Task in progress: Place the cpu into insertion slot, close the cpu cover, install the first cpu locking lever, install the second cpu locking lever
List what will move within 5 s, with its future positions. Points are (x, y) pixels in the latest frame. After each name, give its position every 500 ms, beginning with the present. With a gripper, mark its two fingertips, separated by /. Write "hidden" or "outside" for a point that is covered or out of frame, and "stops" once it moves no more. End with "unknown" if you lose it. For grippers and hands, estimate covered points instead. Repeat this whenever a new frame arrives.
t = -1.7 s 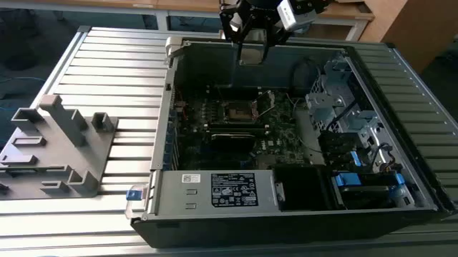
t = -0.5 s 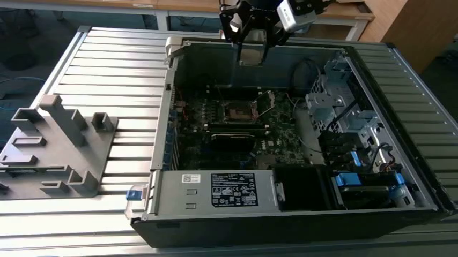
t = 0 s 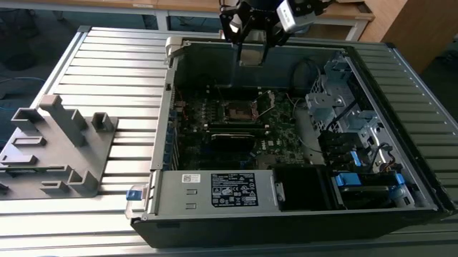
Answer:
silver square CPU: (251, 58) (251, 60) (250, 62) (250, 65) (249, 67) (249, 69) (248, 71) (248, 74) (247, 76) (247, 79) (246, 81)
gripper: (261, 61)/(239, 59) (260, 62)/(239, 61) (260, 65)/(239, 64) (259, 68)/(238, 66) (258, 70)/(238, 69) (258, 72)/(237, 71) (257, 74)/(237, 73) (257, 76)/(237, 75) (256, 79)/(236, 78) (256, 82)/(236, 80) (255, 84)/(236, 83)

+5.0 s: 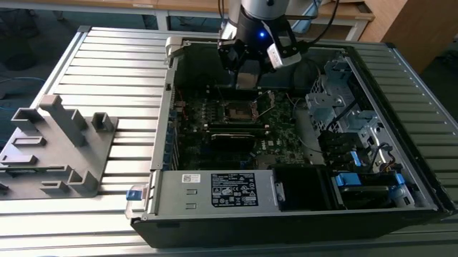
silver square CPU: (246, 81) (246, 82) (246, 83) (246, 83) (246, 84) (245, 86) (244, 89) (244, 90) (244, 91) stops
gripper: (255, 84)/(236, 83) (255, 85)/(236, 84) (255, 85)/(236, 84) (255, 85)/(236, 84) (255, 86)/(235, 85) (254, 89)/(235, 88) (253, 91)/(234, 90) (253, 93)/(234, 91) (253, 93)/(234, 92) (252, 95)/(234, 94) (252, 97)/(234, 96)

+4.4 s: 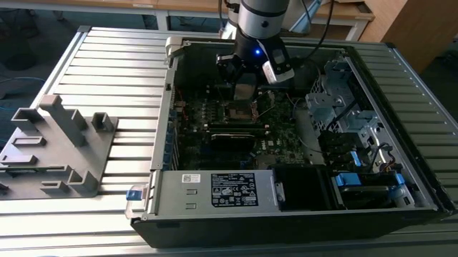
silver square CPU: (244, 92) (244, 94) (244, 95) (243, 97) (243, 99) (243, 100) (243, 101) stops
gripper: (252, 95)/(234, 94) (252, 97)/(234, 96) (252, 99)/(234, 98) (252, 100)/(234, 100) (252, 101)/(234, 100) (251, 102)/(233, 101) stops

